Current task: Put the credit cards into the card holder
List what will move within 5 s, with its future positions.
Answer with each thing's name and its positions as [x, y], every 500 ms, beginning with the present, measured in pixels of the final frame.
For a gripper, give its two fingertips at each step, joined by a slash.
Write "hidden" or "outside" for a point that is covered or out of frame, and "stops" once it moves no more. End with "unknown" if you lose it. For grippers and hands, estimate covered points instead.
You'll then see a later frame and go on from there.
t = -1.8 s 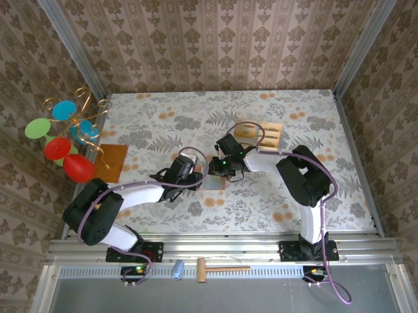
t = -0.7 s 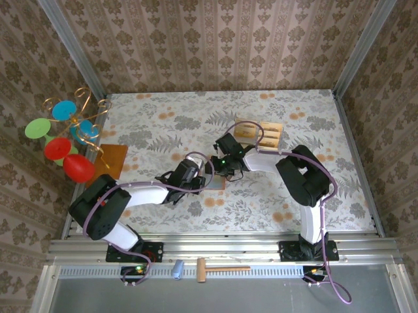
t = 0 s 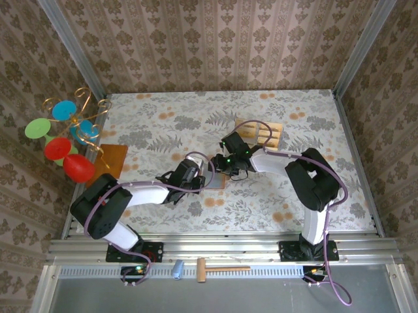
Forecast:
clear rack of gold cards: [258, 138] [258, 138] [258, 138] [257, 138] [257, 138] [257, 138] [257, 138] [267, 140] [279, 142] [285, 144] [282, 145]
gold credit card: hidden hidden hidden [242, 149] [242, 149] [242, 149] [242, 149] [252, 150] [264, 151] [269, 152] [266, 153]
robot's left gripper: [195, 177]/[202, 179] [194, 177]/[201, 179] [180, 166]/[200, 170] [166, 165]/[188, 166] [167, 160]/[189, 159] [178, 146]/[198, 140] [182, 131]/[198, 116] [189, 129]/[202, 109] [206, 125]/[219, 105] [215, 121]/[228, 102] [222, 113]/[236, 95]
robot's right gripper: [210, 169]/[217, 171] [206, 168]/[213, 170] [195, 165]/[202, 168] [187, 171]/[195, 174] [189, 166]/[197, 168] [207, 118]/[218, 118] [208, 125]/[218, 123] [234, 136]/[243, 133] [245, 128]/[256, 128] [287, 111]/[296, 116] [306, 120]/[313, 127]

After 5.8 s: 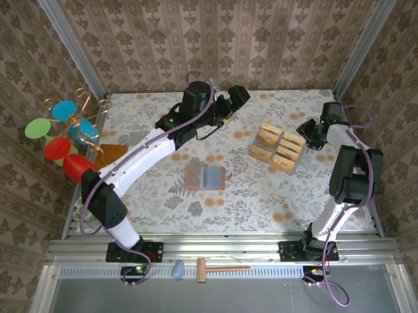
clear rack of gold cards: [278, 147] [271, 152] [263, 156] stops
gold credit card: [261, 153] [254, 154] [246, 156] [246, 156] [246, 156] [246, 156] [246, 156] [246, 154] [242, 144] [227, 149] [211, 168]
robot's left gripper: [233, 111]/[248, 96] [234, 115]/[250, 100] [228, 117]/[244, 104] [202, 133]/[219, 119] [172, 149]/[188, 137] [169, 153]/[186, 141] [170, 154]/[187, 143] [170, 154]/[187, 143] [168, 156]/[187, 148] [164, 160]/[185, 156] [163, 162]/[185, 160]
robot's right gripper: [299, 132]/[304, 138] [285, 148]/[290, 154] [288, 137]/[296, 144] [251, 137]/[260, 138] [243, 147]/[251, 145] [247, 148]/[251, 147] [248, 147]/[251, 146] [250, 147]/[250, 146] [250, 136]/[250, 135] [229, 153]/[230, 153] [211, 164]/[212, 164]

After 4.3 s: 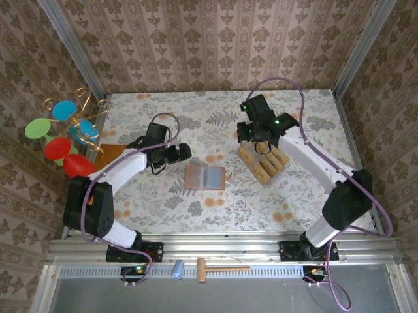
gold credit card: [238, 136] [213, 166] [207, 170] [210, 173] [212, 175] [212, 175] [213, 174] [215, 173] [213, 170] stops
robot's left gripper: [167, 160]/[187, 154] [163, 161]/[185, 158] [165, 163]/[187, 163] [168, 168]/[190, 170] [171, 172]/[193, 176] [170, 176]/[192, 180] stops
robot's right gripper: [243, 132]/[244, 132] [218, 163]/[218, 163] [212, 166]/[212, 166] [215, 171]/[215, 171] [217, 172]/[217, 172] [217, 173]/[218, 173] [221, 174]/[221, 174] [223, 175]/[224, 175] [217, 165]/[217, 166] [216, 168]/[216, 168] [215, 169]/[216, 169]

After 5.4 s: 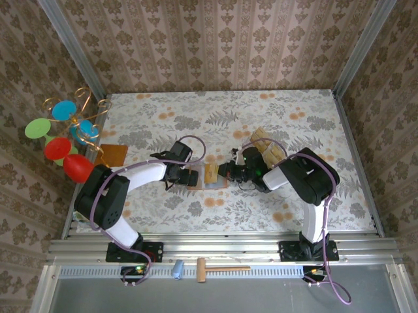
gold credit card: [211, 173] [210, 175] [209, 177] [208, 177] [207, 177] [206, 177] [206, 176] [206, 176] [206, 176] [203, 176] [202, 176]
robot's right gripper: [216, 171]/[216, 171] [215, 173]/[215, 173] [214, 175]/[214, 175] [213, 174]/[213, 175] [212, 174]/[212, 175] [208, 172]/[213, 175] [211, 172]/[220, 174] [216, 171]/[217, 171] [214, 176]/[215, 176] [210, 176]/[211, 176] [209, 177]/[210, 177]

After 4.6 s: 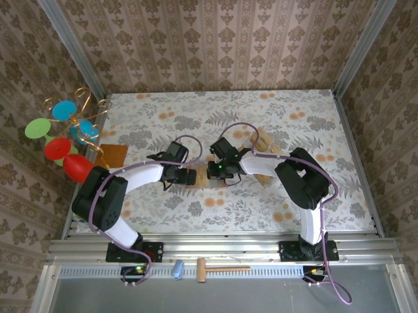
robot's left gripper: [170, 176]/[190, 179] [163, 173]/[184, 172] [157, 176]/[178, 174] [158, 178]/[180, 177] [160, 178]/[181, 178] [159, 176]/[181, 174] [158, 175]/[180, 173] [163, 177]/[184, 176] [168, 170]/[189, 169] stops

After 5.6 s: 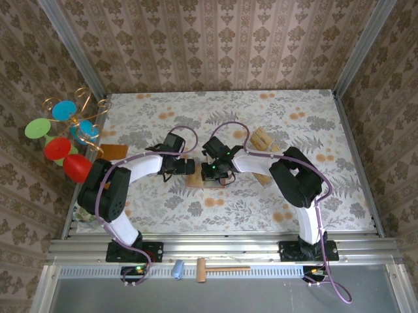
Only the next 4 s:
robot's left gripper: [169, 169]/[189, 169] [161, 165]/[182, 162] [159, 171]/[180, 169] [160, 174]/[182, 172] [160, 174]/[182, 173] [161, 174]/[182, 173] [157, 172]/[179, 169] [159, 164]/[181, 161] [167, 168]/[189, 167]
robot's right gripper: [204, 178]/[205, 178] [205, 173]/[206, 173] [205, 174]/[206, 174] [205, 175]/[205, 175] [202, 174]/[203, 174] [200, 174]/[201, 174] [200, 170]/[202, 170] [208, 164]/[215, 164] [211, 172]/[222, 172]

